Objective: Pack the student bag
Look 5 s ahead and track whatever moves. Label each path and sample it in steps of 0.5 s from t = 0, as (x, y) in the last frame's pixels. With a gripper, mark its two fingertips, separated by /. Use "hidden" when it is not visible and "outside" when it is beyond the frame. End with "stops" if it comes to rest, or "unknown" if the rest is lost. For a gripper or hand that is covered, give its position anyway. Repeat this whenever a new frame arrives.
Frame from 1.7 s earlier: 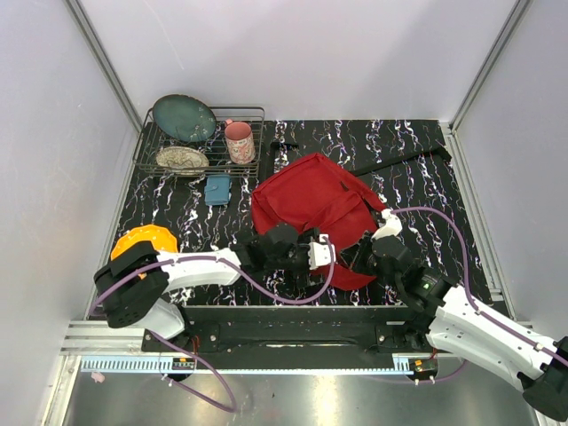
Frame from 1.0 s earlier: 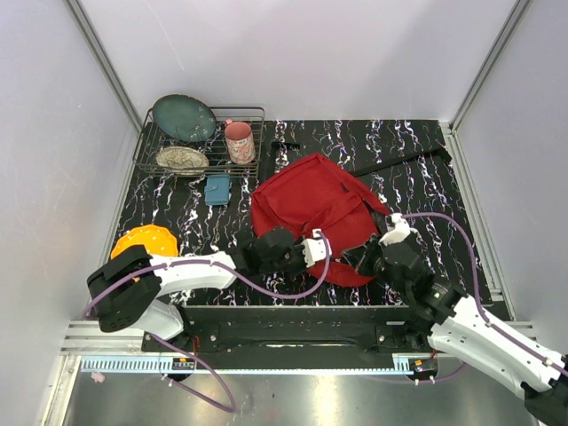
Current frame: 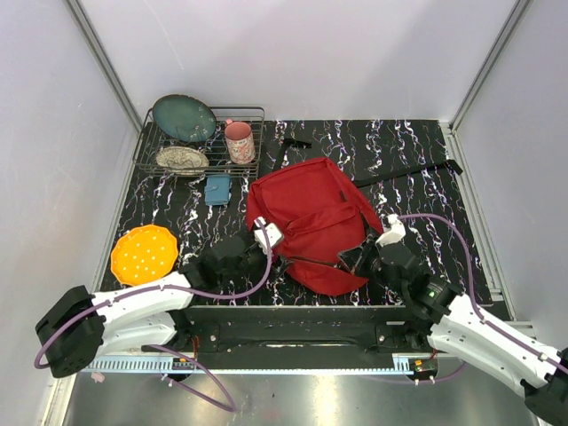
left gripper: (291, 262)/(288, 257) (326, 268)/(324, 260) (336, 267)/(334, 262) (328, 268)/(326, 264) (319, 271)/(317, 267) (320, 275)/(318, 271) (318, 284)/(315, 280) (319, 287)/(316, 284) stops
right gripper: (338, 255)/(341, 259) (337, 253)/(339, 258) (340, 256)/(343, 260) (345, 258)/(348, 262) (345, 256)/(351, 265) (337, 260)/(348, 274) (338, 268)/(342, 280) (329, 271)/(334, 278) (327, 268)/(331, 273) (326, 268)/(330, 272) (331, 268)/(334, 272)

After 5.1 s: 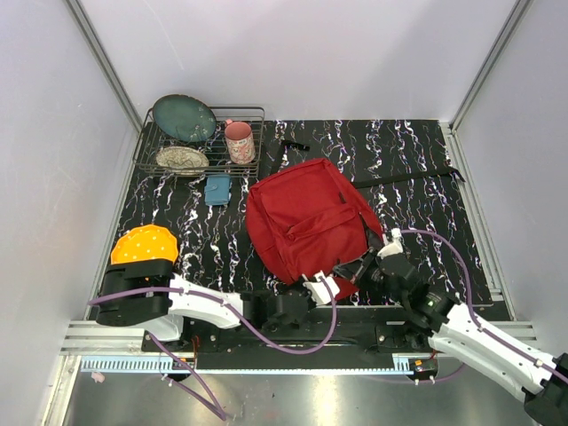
red backpack: (311, 225) (312, 225) (310, 228) (307, 231) (304, 234) (304, 234) (303, 234) (296, 238) (291, 242) (294, 246) (296, 248)
left gripper: (322, 288)/(319, 284) (321, 287)/(319, 283) (318, 287)/(302, 272) (315, 288)/(285, 261) (323, 290)/(282, 247) (330, 284)/(307, 257) (330, 277)/(327, 271) (311, 288)/(309, 283) (294, 296)/(292, 291) (316, 296)/(314, 291) (319, 298)/(316, 294)
right gripper: (333, 268)/(335, 272) (343, 265)/(345, 269) (346, 262)/(348, 266) (349, 259)/(352, 263) (352, 256)/(355, 260) (354, 259)/(357, 262) (356, 261)/(359, 264) (351, 260)/(354, 264) (353, 254)/(357, 259) (339, 264)/(350, 277) (340, 286)/(343, 304)

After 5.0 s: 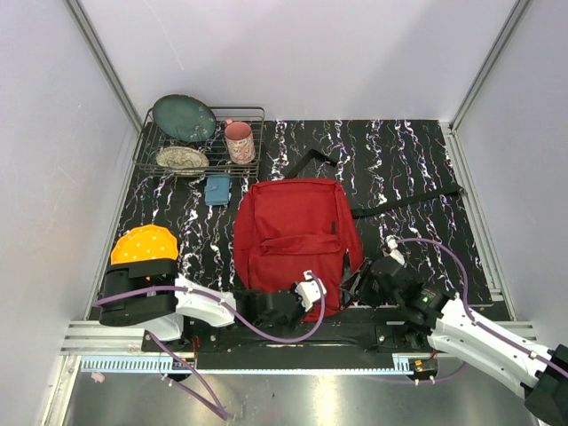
red backpack: (296, 248) (296, 248) (296, 248) (296, 248) (296, 248) (296, 248) (296, 248) (295, 248) (292, 248) (287, 246) (273, 242)
left gripper: (319, 298)/(316, 294) (318, 297)/(315, 293) (317, 297)/(315, 293) (314, 298)/(312, 293) (310, 300)/(307, 296) (309, 300)/(307, 296) (314, 300)/(311, 296) (312, 301)/(309, 296) (305, 300)/(302, 295) (296, 299)/(294, 294) (289, 297)/(287, 293)
right gripper: (340, 286)/(343, 304) (341, 290)/(343, 305) (341, 290)/(343, 303) (346, 283)/(347, 293) (349, 273)/(352, 277) (342, 272)/(347, 278) (336, 281)/(345, 295) (338, 282)/(350, 296) (332, 272)/(343, 287) (319, 268)/(332, 284) (308, 263)/(320, 276)

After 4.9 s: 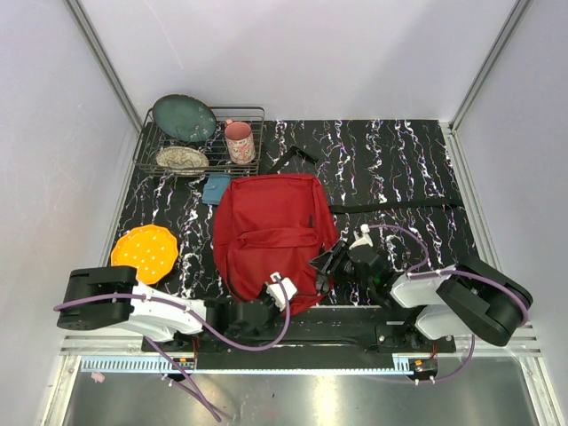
left gripper: (289, 297)/(287, 293) (289, 297)/(286, 292) (288, 292)/(285, 287) (285, 287)/(282, 282) (296, 296)/(272, 271) (313, 313)/(288, 273) (316, 306)/(299, 281) (313, 296)/(302, 284) (308, 293)/(301, 286) (300, 295)/(294, 289) (293, 298)/(287, 293)
right gripper: (309, 263)/(322, 277) (300, 263)/(307, 271) (317, 259)/(321, 264) (340, 248)/(345, 259) (332, 263)/(341, 279) (328, 272)/(337, 289) (330, 278)/(338, 291) (332, 284)/(338, 292) (334, 285)/(337, 289) (337, 274)/(340, 278) (340, 264)/(343, 268)

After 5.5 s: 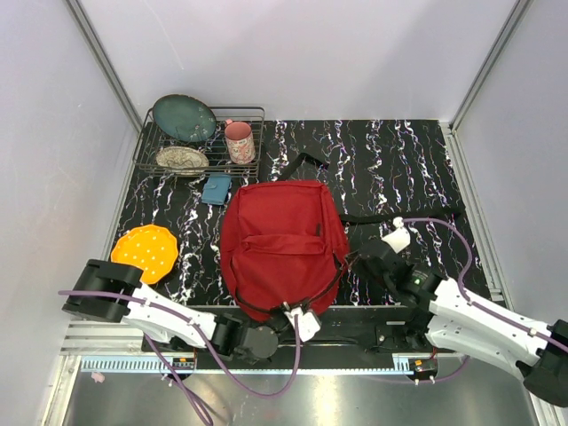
red backpack: (282, 249) (282, 252) (286, 251) (290, 250) (293, 249) (295, 249) (303, 246) (322, 241) stops
left gripper: (289, 309)/(283, 305) (285, 311)/(279, 308) (295, 302)/(283, 290) (305, 293)/(287, 272) (295, 266)/(278, 254) (285, 268)/(270, 247) (287, 262)/(275, 236) (306, 247)/(296, 219) (297, 252)/(285, 225) (291, 257)/(279, 230) (292, 260)/(278, 233)
right gripper: (345, 256)/(347, 261) (341, 242)/(343, 246) (345, 237)/(350, 244) (349, 232)/(357, 242) (343, 236)/(354, 245) (343, 240)/(353, 248) (348, 245)/(356, 252) (359, 247)/(366, 255) (360, 232)/(367, 239) (360, 222)/(367, 229) (356, 223)/(364, 230)

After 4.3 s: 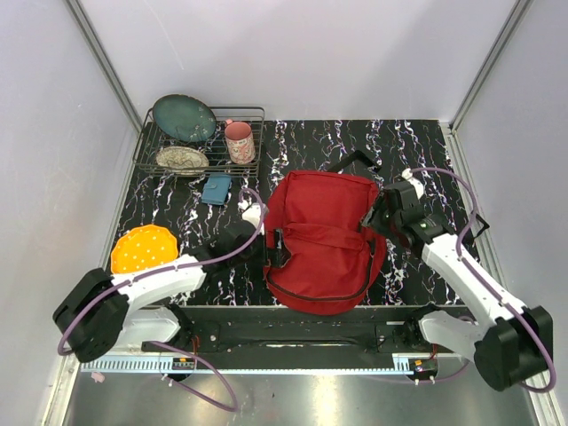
left gripper: (291, 256)/(279, 229) (292, 259)/(278, 232) (292, 262)/(278, 235) (292, 262)/(278, 235) (293, 262)/(279, 235) (294, 263)/(279, 235) (296, 263)/(280, 235) (297, 262)/(280, 234) (310, 259)/(293, 235) (305, 253)/(290, 234) (324, 218)/(314, 194)
right gripper: (361, 222)/(368, 229) (358, 223)/(365, 229) (354, 224)/(362, 230) (356, 226)/(363, 232) (355, 224)/(362, 230) (347, 221)/(355, 228) (336, 218)/(345, 225) (329, 214)/(336, 220) (335, 211)/(340, 218) (340, 211)/(344, 219) (363, 207)/(370, 217)

